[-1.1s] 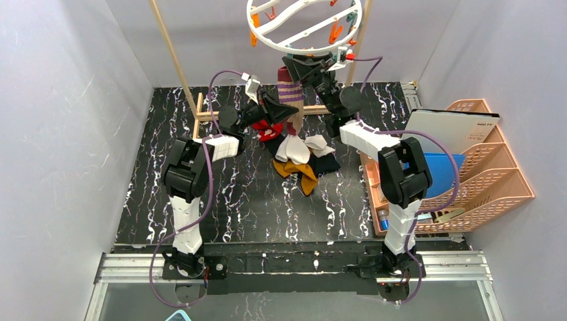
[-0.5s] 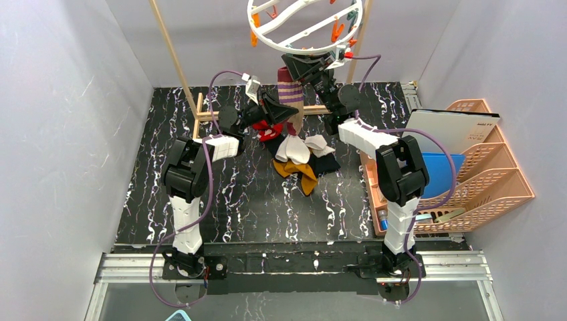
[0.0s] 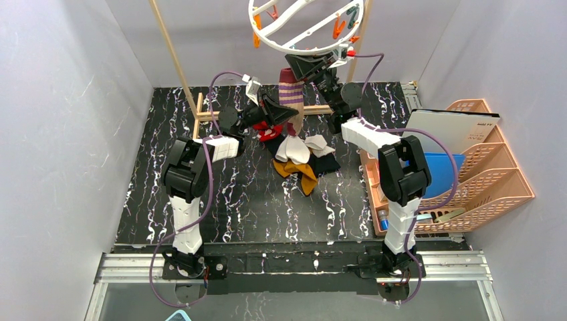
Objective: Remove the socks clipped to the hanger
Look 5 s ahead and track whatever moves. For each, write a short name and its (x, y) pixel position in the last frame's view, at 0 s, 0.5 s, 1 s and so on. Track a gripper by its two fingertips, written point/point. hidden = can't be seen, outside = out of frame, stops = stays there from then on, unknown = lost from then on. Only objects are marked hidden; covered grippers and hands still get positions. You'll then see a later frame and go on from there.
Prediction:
striped sock: (291, 99) (293, 112) (295, 127) (297, 143) (297, 147) (295, 152) (290, 152) (287, 153) stops
robot's left gripper: (299, 110)/(299, 111) (301, 118)/(301, 119) (305, 125)/(305, 125) (305, 138)/(305, 138) (305, 142)/(305, 143) (291, 145)/(292, 146) (270, 137)/(288, 152) (263, 127)/(282, 144) (227, 138)/(251, 148) (208, 126)/(234, 128) (199, 120)/(226, 119)
robot's right gripper: (288, 54)/(292, 52) (288, 52)/(292, 51) (288, 53)/(292, 51) (286, 55)/(298, 50) (285, 64)/(301, 59) (306, 80)/(327, 78) (350, 90)/(375, 99) (351, 105)/(376, 114) (332, 118)/(356, 121) (328, 125)/(348, 125) (334, 125)/(356, 125)

